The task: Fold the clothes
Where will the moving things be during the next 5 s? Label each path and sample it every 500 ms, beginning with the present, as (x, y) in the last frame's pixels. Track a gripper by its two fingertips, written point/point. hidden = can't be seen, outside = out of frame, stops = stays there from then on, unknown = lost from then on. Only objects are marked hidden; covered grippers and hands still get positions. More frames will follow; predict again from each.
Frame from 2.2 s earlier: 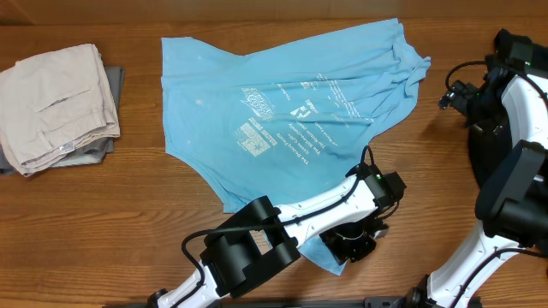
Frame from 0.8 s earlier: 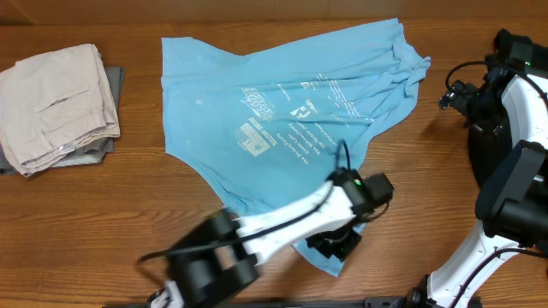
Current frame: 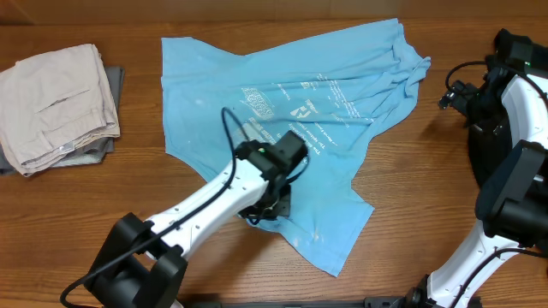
light blue printed t-shirt: (289, 127) (289, 127) (289, 127) (289, 127) (289, 127) (286, 130) (282, 133) (278, 137) stops
robot's left gripper: (266, 215)/(266, 215) (265, 206)/(265, 206) (263, 210)/(263, 210) (258, 222)/(258, 222) (236, 223)/(236, 223) (256, 205)/(256, 205) (269, 216)/(269, 216) (230, 239)/(230, 239) (227, 208)/(227, 208) (221, 147)/(235, 142) (203, 146)/(244, 129)
robot's right gripper: (441, 109)/(474, 133) (441, 109)/(474, 133) (441, 109)/(474, 133) (441, 109)/(474, 133) (441, 109)/(474, 133) (441, 109)/(474, 133) (441, 109)/(474, 133) (441, 109)/(474, 133) (441, 109)/(474, 133) (442, 102)/(475, 125) (427, 96)/(441, 114)

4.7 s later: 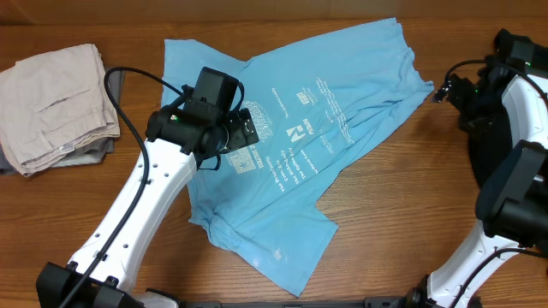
light blue printed t-shirt: (276, 139) (276, 139) (276, 139) (276, 139) (276, 139) (276, 139) (283, 139) (288, 139) stops
robot's right gripper: (430, 100)/(459, 125) (424, 90)/(433, 101) (425, 74)/(436, 85) (419, 87)/(428, 95) (422, 86)/(427, 91) (428, 107)/(428, 107) (453, 132)/(454, 132) (475, 149)/(475, 149) (460, 139)/(460, 140) (454, 132)/(479, 148) (482, 133)/(482, 133)

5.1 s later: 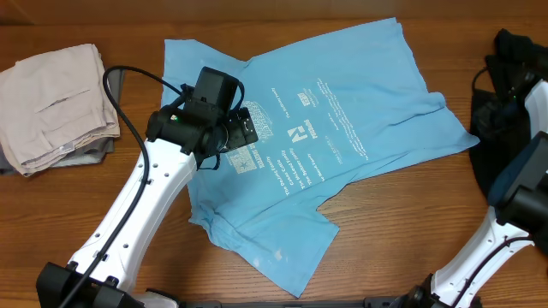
light blue printed t-shirt: (291, 139) (291, 139) (291, 139) (291, 139) (291, 139) (291, 139) (291, 139) (292, 140) (300, 141) (308, 142) (311, 143)
black garment: (516, 137) (516, 137) (517, 136) (523, 125) stops
robot's right gripper: (483, 137)/(483, 137) (480, 155)/(480, 155) (487, 158)/(487, 158) (536, 164)/(537, 167) outside (478, 119)/(492, 141) (468, 136)/(479, 156) (470, 151)/(470, 151) (490, 193)/(490, 193) (490, 169)/(503, 186) (495, 122)/(521, 157)

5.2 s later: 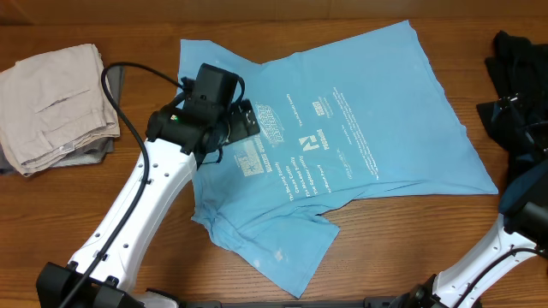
light blue printed t-shirt: (311, 143) (311, 143) (311, 143) (311, 143) (311, 143) (306, 140) (301, 138) (300, 137) stops
robot's left gripper: (206, 135)/(247, 118) (196, 125)/(231, 113) (181, 93)/(181, 93) (182, 132)/(182, 132) (178, 138)/(178, 138) (171, 111)/(172, 111) (163, 96)/(163, 96) (173, 67)/(176, 66) (210, 43)/(210, 43) (215, 64)/(215, 64) (217, 49)/(217, 49)

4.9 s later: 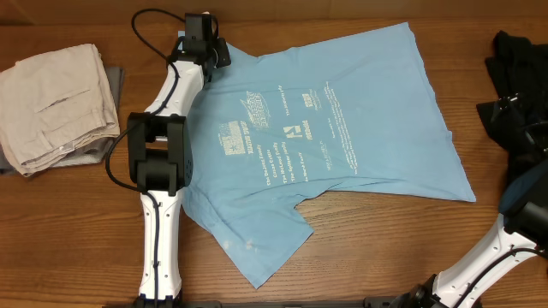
robot's left gripper: (217, 53)/(217, 53) (216, 41)/(216, 41) (177, 17)/(177, 17) (186, 71)/(187, 71) (221, 90)/(222, 90) (215, 102)/(216, 102) (222, 114)/(223, 114) (226, 131)/(227, 131) (226, 140)/(227, 140) (224, 140)/(228, 140) (232, 164)/(236, 164)
robot's right gripper: (494, 121)/(520, 157) (494, 121)/(520, 157) (494, 121)/(520, 157) (494, 121)/(520, 157) (487, 129)/(504, 154) (490, 155)/(503, 177) (463, 191)/(470, 205) (463, 196)/(470, 211) (462, 195)/(468, 210) (465, 201)/(465, 201) (465, 201)/(465, 201)

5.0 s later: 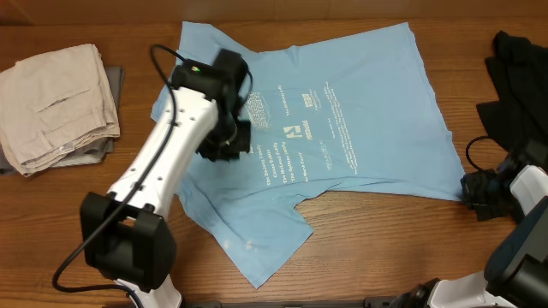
robot's left gripper: (232, 164)/(236, 164) (244, 220)/(245, 220) (234, 247)/(246, 245) (241, 269)/(254, 268) (245, 279)/(263, 275) (249, 285)/(269, 275) (244, 298)/(266, 276) (243, 298)/(267, 274) (242, 285)/(261, 270) (245, 283)/(260, 272) (245, 286)/(264, 273)

